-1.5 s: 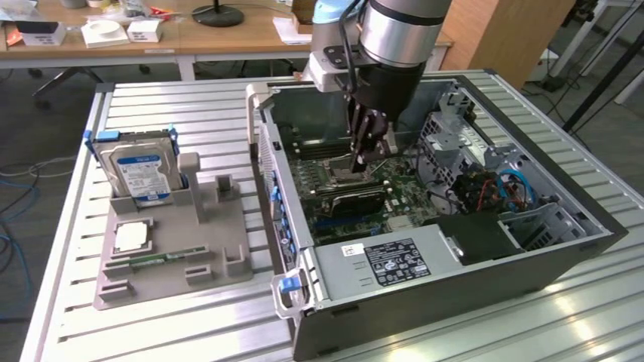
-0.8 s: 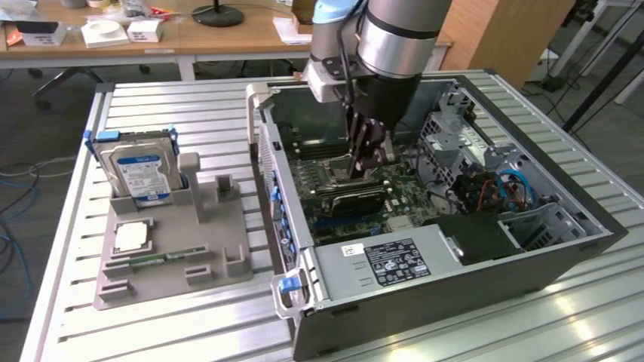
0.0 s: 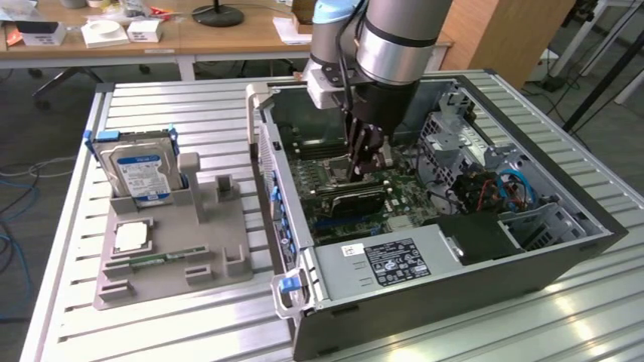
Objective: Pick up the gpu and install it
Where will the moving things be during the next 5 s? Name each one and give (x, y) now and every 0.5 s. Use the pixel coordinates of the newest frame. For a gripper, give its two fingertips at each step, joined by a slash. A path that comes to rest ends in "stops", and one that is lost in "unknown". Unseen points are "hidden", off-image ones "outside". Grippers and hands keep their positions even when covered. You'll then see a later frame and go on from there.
gripper: (354, 179)/(354, 179) (356, 179)/(356, 179) (356, 179)/(356, 179) (355, 183)/(355, 183) (355, 185)/(355, 185) (354, 183)/(354, 184) (353, 185)/(353, 186) (352, 188)/(352, 188) stops

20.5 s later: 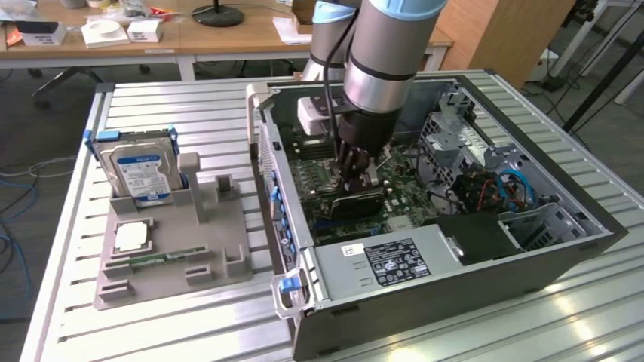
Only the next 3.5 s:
gripper: (344, 194)/(344, 194) (346, 188)/(346, 188) (348, 181)/(348, 181) (349, 173)/(349, 173) (351, 168)/(351, 168) (352, 164)/(352, 164) (352, 163)/(352, 164) (359, 163)/(359, 163)

